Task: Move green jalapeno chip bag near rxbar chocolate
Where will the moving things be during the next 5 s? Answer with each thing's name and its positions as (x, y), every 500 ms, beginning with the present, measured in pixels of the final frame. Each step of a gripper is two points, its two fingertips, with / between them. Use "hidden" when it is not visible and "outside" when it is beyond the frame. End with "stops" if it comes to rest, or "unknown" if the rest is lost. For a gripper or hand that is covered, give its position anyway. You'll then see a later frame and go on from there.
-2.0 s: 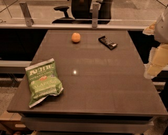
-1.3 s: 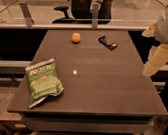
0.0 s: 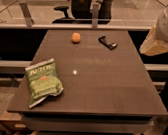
white gripper with yellow fingers: (141, 52)/(140, 49) (142, 56)/(141, 44) (145, 72)/(145, 28) (143, 73)/(148, 22) (134, 70)/(146, 20) (135, 71)/(148, 27) (136, 72)/(151, 35) (136, 73)/(149, 35) (131, 78)/(142, 39) (122, 84)/(132, 46) (114, 91)/(121, 53)

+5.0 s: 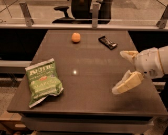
white gripper with yellow fingers: (114, 91)/(121, 53) (104, 96)/(108, 58) (95, 99)/(100, 62) (86, 101)/(97, 63) (78, 99)/(95, 63) (73, 100)/(89, 64) (69, 101)/(83, 66) (68, 102)/(81, 68) (69, 103)/(79, 69) (66, 107)/(73, 68) (58, 113)/(67, 68)

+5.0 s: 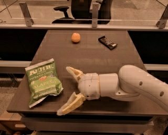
green jalapeno chip bag: (44, 82) (44, 82) (44, 82) (44, 81) (43, 78) (44, 74) (45, 71) (45, 71) (45, 71) (47, 66) (51, 67)
white gripper with yellow fingers: (58, 113)/(67, 68) (45, 119)/(59, 69) (39, 114)/(56, 66) (35, 106)/(52, 65) (35, 97)/(46, 69) (35, 89)/(41, 74) (38, 83)/(39, 80) (38, 82)/(38, 79) (37, 80)/(38, 76) (39, 68)/(39, 65) (43, 55)/(44, 52)

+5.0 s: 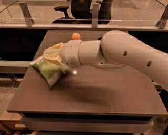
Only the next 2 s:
white gripper with yellow fingers: (43, 55)/(44, 52) (51, 48)/(51, 45) (55, 44)/(56, 41) (52, 47)/(56, 38) (50, 51)/(57, 35)

